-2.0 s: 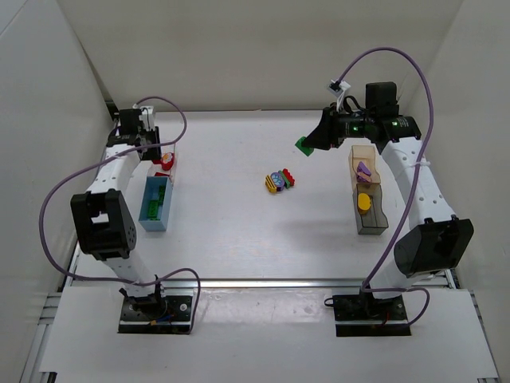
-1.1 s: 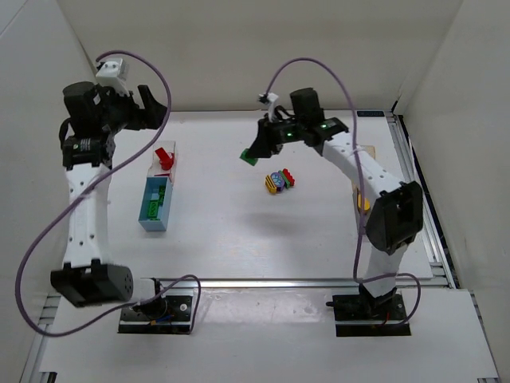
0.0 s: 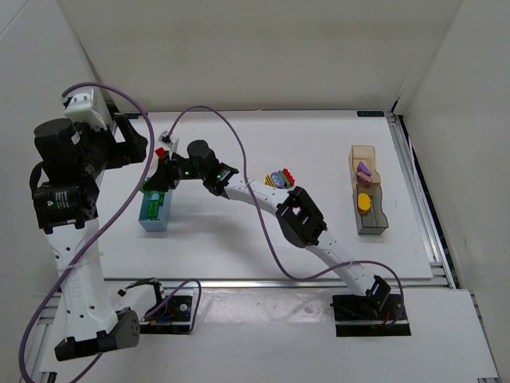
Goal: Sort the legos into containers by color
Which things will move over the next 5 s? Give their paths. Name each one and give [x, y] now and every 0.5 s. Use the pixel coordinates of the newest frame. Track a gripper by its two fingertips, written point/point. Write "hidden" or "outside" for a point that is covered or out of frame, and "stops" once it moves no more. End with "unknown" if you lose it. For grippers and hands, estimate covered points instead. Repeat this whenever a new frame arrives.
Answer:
green square lego brick: [148, 188] [153, 200] [155, 206] [155, 207] [155, 207] [155, 207] [155, 207] [155, 207] [155, 207] [155, 207] hidden
red curved lego brick: [288, 177] [288, 177] [288, 177] [288, 177] [288, 177] [288, 177] [288, 177] [288, 177] [289, 176] [273, 155] [272, 162]
green flat lego plate: [284, 180] [284, 180] [284, 180] [284, 180] [284, 180] [284, 180] [284, 180] [284, 180] [285, 179] [270, 159] [268, 167]
purple rounded lego with blue print: [277, 181] [277, 181] [277, 181] [277, 181] [277, 181] hidden hidden hidden hidden [262, 164] [263, 173]
robot's left gripper: [112, 143]/[144, 138] [108, 148]/[142, 144] [112, 144]/[145, 140] [172, 138]/[196, 137] [234, 169]/[252, 179] [263, 168]/[278, 184] [272, 172]/[283, 189] [274, 176]/[284, 192] [273, 178]/[282, 190] [255, 166]/[266, 179] [254, 165]/[265, 182]
robot's right gripper: [145, 186]/[148, 183] [146, 193]/[149, 189] [157, 192]/[166, 182] [264, 126]/[284, 108] [323, 161]/[346, 151] [340, 166]/[364, 161] [346, 166]/[370, 163] [347, 167]/[371, 164] [346, 170]/[369, 168] [314, 164]/[329, 167] [278, 148]/[287, 152]

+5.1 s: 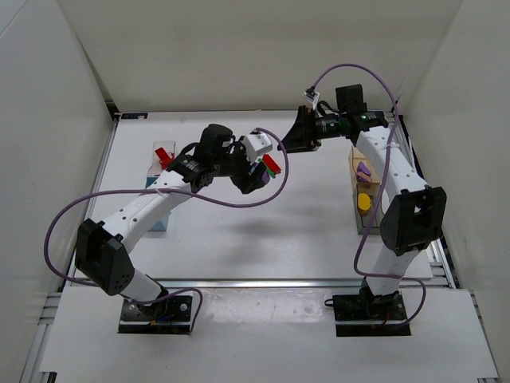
red curved lego brick: [272, 164] [274, 165] [275, 164] [276, 162] [276, 161] [278, 158] [286, 147] [291, 145] [299, 152] [303, 155] [296, 146]
green flat lego plate: [269, 168] [270, 170] [271, 168] [272, 166] [272, 166] [274, 162] [281, 150] [286, 149] [293, 156] [297, 160] [291, 149]
purple rounded lego with blue print: [263, 175] [265, 176] [266, 175] [266, 173] [266, 172] [260, 173] [233, 174] hidden hidden [241, 185] [241, 185]
yellow lego with black stripes: hidden hidden hidden hidden hidden hidden hidden [232, 193] [234, 190] [244, 191] [244, 191]
robot's left gripper: [254, 166]/[264, 183] [255, 167]/[266, 185] [258, 166]/[268, 183] [258, 165]/[268, 182] [259, 163]/[269, 181] [253, 167]/[264, 184] [220, 172]/[234, 187] [216, 177]/[232, 180] [227, 184]/[245, 184] [235, 183]/[256, 183] [253, 154]/[256, 153]
robot's right gripper: [277, 147]/[285, 151] [274, 159]/[280, 161] [274, 159]/[279, 161] [273, 160]/[277, 161] [274, 162]/[277, 163] [278, 159]/[281, 160] [290, 141]/[293, 142] [289, 145]/[291, 146] [297, 154]/[301, 154] [301, 158]/[305, 157] [296, 147]/[297, 149]

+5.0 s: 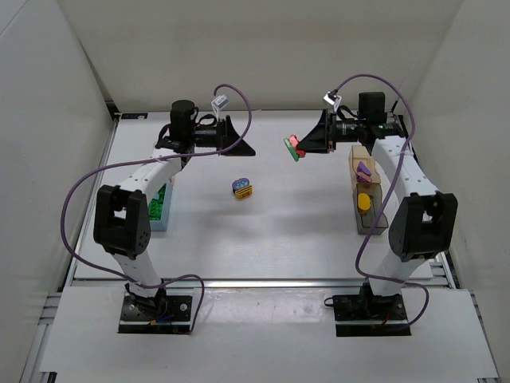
red curved lego brick: [296, 146] [285, 148] [277, 150] [275, 151] [274, 152] [273, 160] [262, 169] [263, 172] [272, 172] stops
green flat lego plate: [291, 149] [280, 152] [272, 155] [270, 156] [269, 157] [271, 166] [261, 175] [262, 178] [270, 179] stops
robot's left gripper: [253, 154]/[256, 153] [260, 153]/[260, 153] [266, 154]/[265, 154] [267, 153]/[266, 153] [267, 154]/[267, 153] [265, 165]/[266, 164] [250, 177]/[251, 176] [256, 170]/[257, 172] [266, 176]/[266, 177] stops
robot's right gripper: [296, 147]/[297, 149] [283, 148]/[283, 151] [277, 151]/[277, 153] [274, 152]/[275, 154] [273, 153]/[273, 154] [274, 156]/[275, 157] [298, 142]/[298, 142] [280, 153]/[281, 154] [271, 161]/[272, 161] [265, 170]/[266, 169] [265, 171]/[265, 170]

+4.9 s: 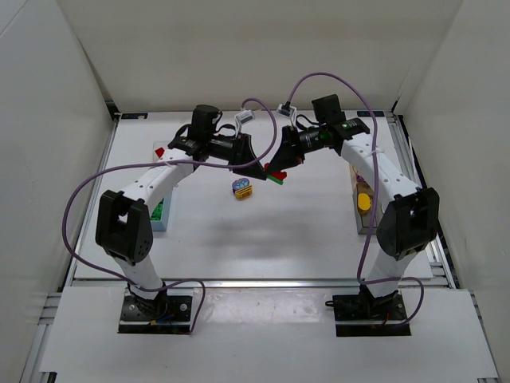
red curved lego brick: [276, 172] [286, 153] [296, 144] [295, 143] [287, 143] [281, 144] [246, 144] [205, 146] hidden hidden hidden
green flat lego plate: [273, 179] [277, 189] [244, 179] hidden hidden [153, 208] stops
robot's left gripper: [268, 176]/[267, 177] [271, 188]/[271, 190] [252, 178]/[254, 180] [164, 187]/[175, 188] [139, 206]/[151, 206] [140, 209]/[161, 209] [151, 173]/[176, 173] [152, 164]/[177, 166] [148, 167]/[173, 168] [147, 172]/[173, 172] [146, 171]/[172, 171]
robot's right gripper: [265, 171]/[265, 170] [272, 156]/[272, 155] [284, 143]/[286, 142] [286, 141]/[289, 140] [273, 142]/[276, 141] [272, 143]/[274, 142] [244, 142]/[246, 141] [190, 146]/[194, 144] [165, 158]/[169, 156] [160, 157]/[164, 154] [155, 166]/[160, 162]

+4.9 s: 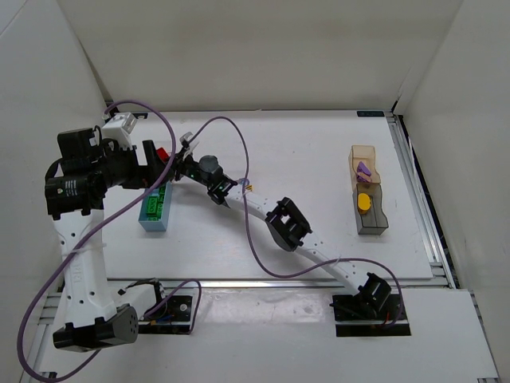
robot's left gripper: [147, 171]/[173, 172] [145, 172]/[171, 171] [147, 172]/[172, 171] [148, 168]/[173, 168] [152, 157]/[175, 156] [190, 171]/[208, 171] [229, 179]/[242, 190] [235, 178]/[236, 196] [243, 163]/[232, 185] [246, 168]/[234, 186] [244, 171]/[231, 188]
robot's right gripper: [157, 165]/[161, 161] [154, 166]/[159, 162] [151, 170]/[164, 157] [163, 162]/[176, 150] [223, 87]/[241, 74] [276, 137]/[290, 123] [304, 163]/[320, 148] [313, 163]/[331, 150] [315, 163]/[334, 152] [326, 163]/[346, 155] [329, 163]/[349, 155]

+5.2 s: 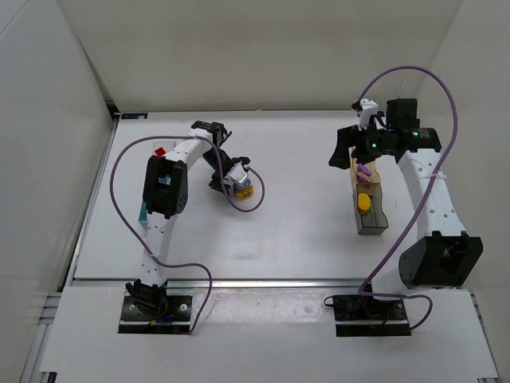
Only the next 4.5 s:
purple rounded lego with blue print: [242, 185] [243, 186] hidden [241, 191] [241, 191] [242, 193] [246, 175] [261, 164] [272, 164] [273, 169]
yellow lego with black stripes: [245, 192] [244, 193] [244, 194] [239, 198] [238, 198] [239, 200] [245, 183] [259, 173] [270, 175] [272, 179]
robot's left gripper: [243, 179]/[229, 196] [250, 183]/[236, 200] [256, 187]/[241, 204] [253, 183]/[246, 202] [244, 181]/[239, 201] [241, 188]/[235, 205] [241, 183]/[240, 197] [260, 149]/[261, 171] [269, 159]/[268, 181] [271, 162]/[270, 183]
robot's right gripper: [330, 162]/[350, 155] [330, 163]/[350, 156] [330, 165]/[350, 158] [329, 163]/[350, 157] [329, 164]/[349, 157] [329, 164]/[349, 157] [320, 161]/[336, 159] [300, 146]/[306, 150] [280, 160]/[283, 158] [278, 167]/[281, 166]

